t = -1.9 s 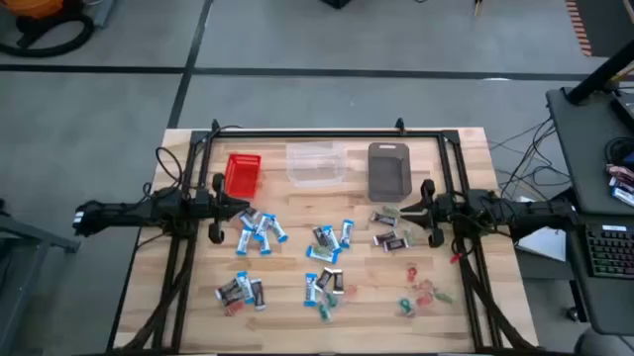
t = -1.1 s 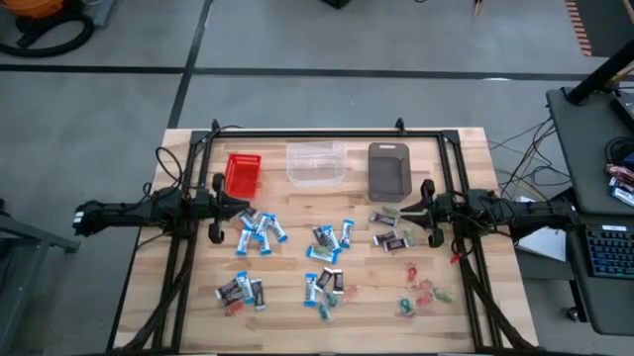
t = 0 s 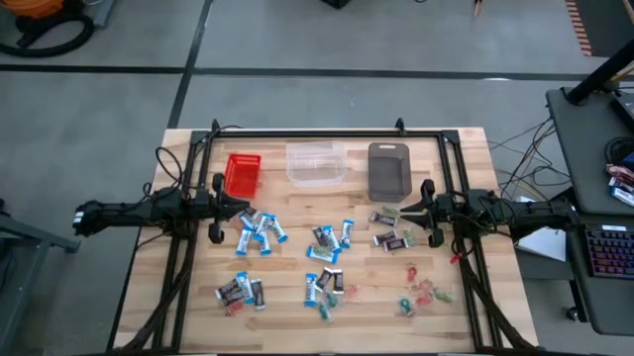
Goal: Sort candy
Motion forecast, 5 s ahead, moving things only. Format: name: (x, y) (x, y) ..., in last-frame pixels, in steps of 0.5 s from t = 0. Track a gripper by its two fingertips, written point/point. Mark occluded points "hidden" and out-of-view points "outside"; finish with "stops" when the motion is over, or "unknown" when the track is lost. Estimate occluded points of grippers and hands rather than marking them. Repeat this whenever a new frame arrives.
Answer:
robot's left gripper: (250, 205)/(250, 205) (250, 205)/(250, 205) (250, 205)/(250, 205) (243, 203)/(243, 203) (255, 202)/(255, 203) (265, 201)/(265, 201) (276, 206)/(276, 206) (284, 207)/(284, 208) (285, 206)/(285, 206) stops
robot's right gripper: (398, 218)/(397, 214) (398, 218)/(397, 214) (398, 218)/(397, 214) (398, 218)/(397, 215) (393, 217)/(393, 214) (393, 215)/(394, 213) (385, 216)/(386, 213) (381, 225)/(382, 221) (388, 238)/(388, 227) (390, 240)/(390, 232) (386, 238)/(386, 237)

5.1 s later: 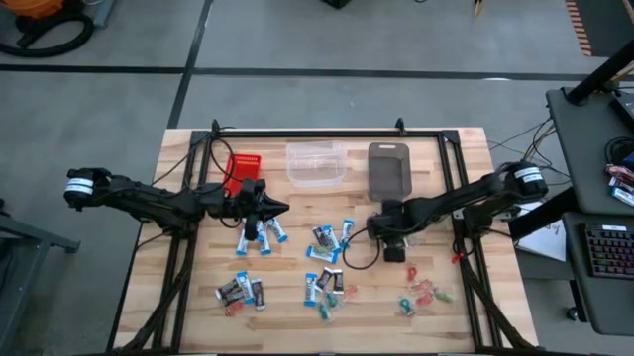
brown chocolate bar: hidden (331, 183) (323, 156) (308, 168) stops
green wrapped candy: (321, 250) (321, 250) (321, 250) (321, 250) (321, 250) (321, 250) (321, 250) (319, 246) (309, 233) hidden hidden
robot's left gripper: (289, 208)/(289, 208) (289, 207)/(289, 207) (293, 211)/(293, 212) (294, 211)/(294, 211) (306, 232)/(306, 234) (316, 243)/(315, 252) (319, 245)/(318, 252) (319, 248)/(319, 248) (286, 209)/(286, 209) (236, 176)/(236, 176) (233, 174)/(236, 176)
robot's right gripper: (383, 236)/(383, 236) (341, 194)/(342, 194) (326, 159)/(327, 159) (321, 163)/(326, 156) (328, 194)/(331, 184) (336, 219)/(339, 208) (338, 226)/(341, 215) stops

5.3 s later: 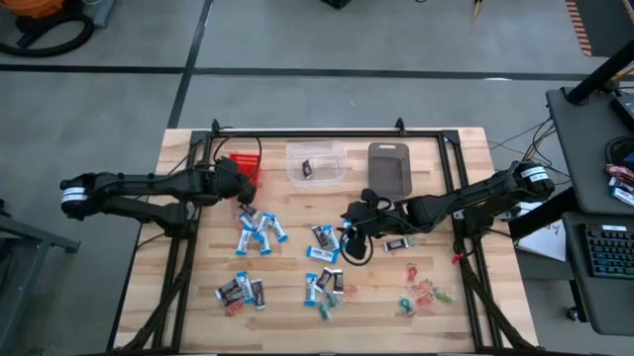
brown chocolate bar: (395, 244) (395, 244) hidden hidden hidden hidden hidden (374, 249) stops
robot's left gripper: (232, 173)/(238, 176) (260, 188)/(265, 193) (270, 197)/(274, 203) (270, 197)/(274, 203) (271, 197)/(275, 203) (272, 197)/(276, 203) (276, 202)/(279, 209) (278, 210)/(280, 217) stops
robot's right gripper: (337, 228)/(341, 218) (360, 249)/(363, 240) (398, 249)/(398, 238) (395, 250)/(395, 240) (391, 250)/(391, 241) (387, 247)/(387, 247) (361, 249)/(361, 249) (361, 248)/(361, 248) (367, 255)/(367, 251) (369, 251)/(370, 241) (369, 253)/(370, 243)

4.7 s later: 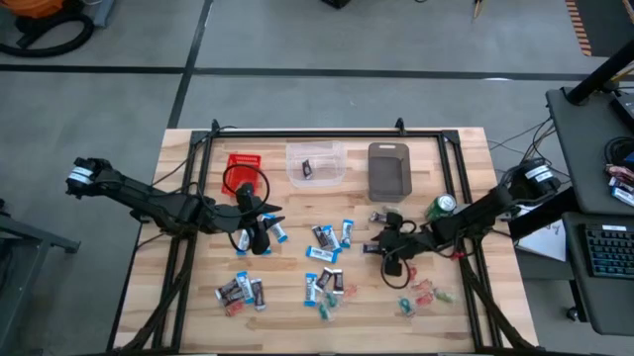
brown chocolate bar: (374, 249) (371, 248) (370, 248) (362, 237) (348, 205) (333, 169) (327, 166) (324, 172) stops
robot's left gripper: (282, 210)/(284, 217) (282, 210)/(284, 217) (282, 210)/(284, 217) (282, 210)/(285, 217) (284, 205)/(287, 212) (284, 206)/(286, 213) (281, 209)/(283, 215) (263, 220)/(266, 225) (248, 234)/(251, 238) (239, 236)/(247, 242) (238, 237)/(247, 244)
robot's right gripper: (371, 251)/(371, 241) (370, 253)/(370, 246) (367, 250)/(367, 250) (359, 238)/(359, 238) (337, 192)/(337, 192) (330, 160)/(330, 160) (321, 163)/(324, 159) (323, 180)/(326, 174) (324, 185)/(327, 180) stops

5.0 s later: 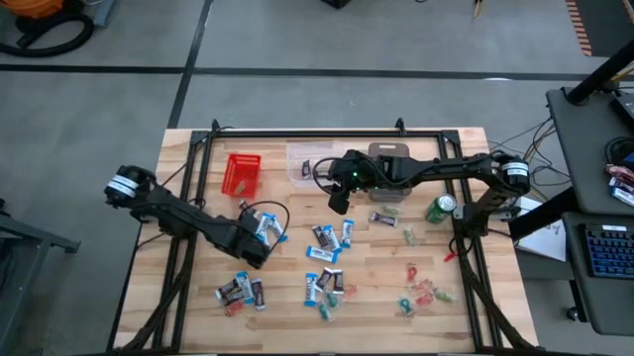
blue candy bar: hidden hidden hidden (274, 213) (284, 208) (298, 211) (304, 212) (310, 209) hidden hidden hidden
robot's left gripper: (238, 237)/(247, 244) (244, 243)/(244, 244) (267, 227)/(267, 229) (272, 198)/(273, 200) (293, 205)/(294, 207) (306, 208)/(307, 209) (306, 208)/(308, 210) (307, 211)/(311, 216) (298, 211)/(304, 221) (289, 208)/(294, 217) (282, 235)/(285, 245)
robot's right gripper: (324, 187)/(327, 180) (324, 190)/(326, 183) (317, 215)/(317, 208) (313, 213)/(314, 206) (303, 208)/(306, 194) (301, 211)/(304, 197) (301, 210)/(303, 200) (302, 209)/(303, 208) (364, 162)/(365, 162) (388, 166)/(395, 162) (370, 177)/(379, 169)

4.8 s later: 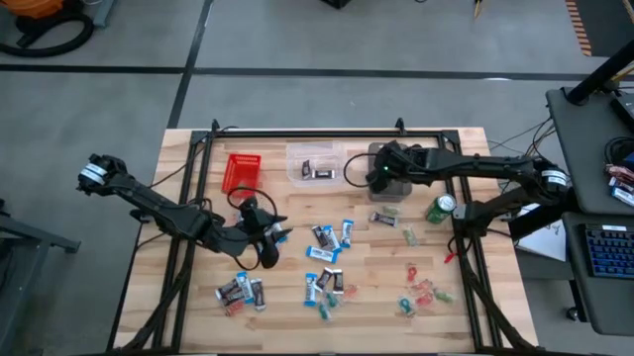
blue candy bar: hidden (263, 241) (263, 241) (263, 239) (263, 236) (268, 232) (291, 222) (312, 214) (320, 215) (324, 212) (328, 208)
blue candy bar: hidden (262, 222) (262, 222) (264, 217) (266, 211) stops
robot's left gripper: (287, 222)/(291, 231) (261, 241)/(268, 249) (257, 238)/(265, 244) (260, 236)/(268, 242) (262, 242)/(262, 242) (262, 245)/(262, 245) (287, 229)/(287, 229) (312, 215)/(312, 215) (318, 217)/(318, 217) (317, 217)/(318, 218) (304, 216)/(308, 224)
robot's right gripper: (378, 170)/(388, 163) (365, 190)/(373, 182) (362, 193)/(369, 184) (361, 193)/(369, 184) (361, 193)/(369, 184) (362, 194)/(370, 185) (350, 198)/(357, 189) (329, 212)/(331, 201) (316, 215)/(318, 204) (316, 209)/(317, 208) (358, 173)/(359, 172)

